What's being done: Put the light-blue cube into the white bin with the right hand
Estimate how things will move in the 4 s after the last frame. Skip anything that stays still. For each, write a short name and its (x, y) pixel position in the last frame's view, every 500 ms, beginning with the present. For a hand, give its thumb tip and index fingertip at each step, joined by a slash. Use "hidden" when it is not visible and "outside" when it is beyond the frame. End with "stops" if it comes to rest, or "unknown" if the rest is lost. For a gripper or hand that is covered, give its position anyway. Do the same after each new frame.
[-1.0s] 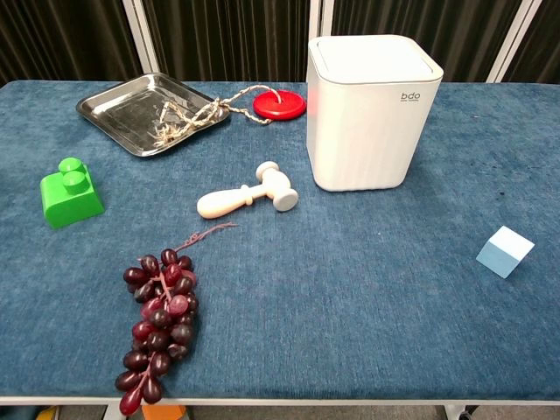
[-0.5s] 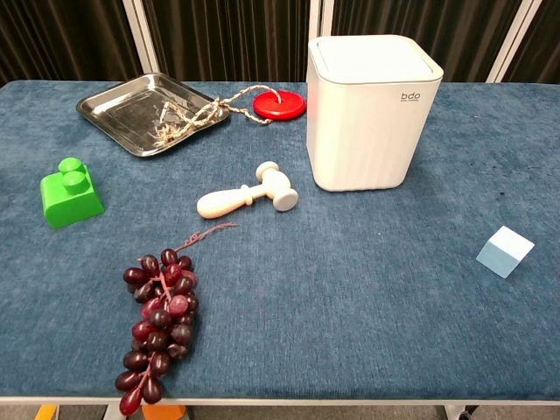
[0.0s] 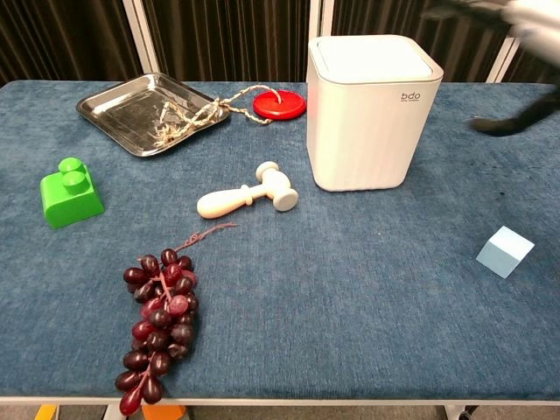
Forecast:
light-blue cube: (505, 252) (505, 252) (505, 252) (505, 252) (510, 252) (518, 252) hidden hidden hidden
white bin lid: (374, 59) (372, 59) (367, 34) (363, 24) stops
right robot hand: (470, 125)/(425, 16) (409, 144)/(380, 66) (484, 127)/(473, 22) (545, 203)/(497, 101) (543, 272)/(498, 215) (511, 196)/(485, 175) (482, 3)/(463, 0) outside outside

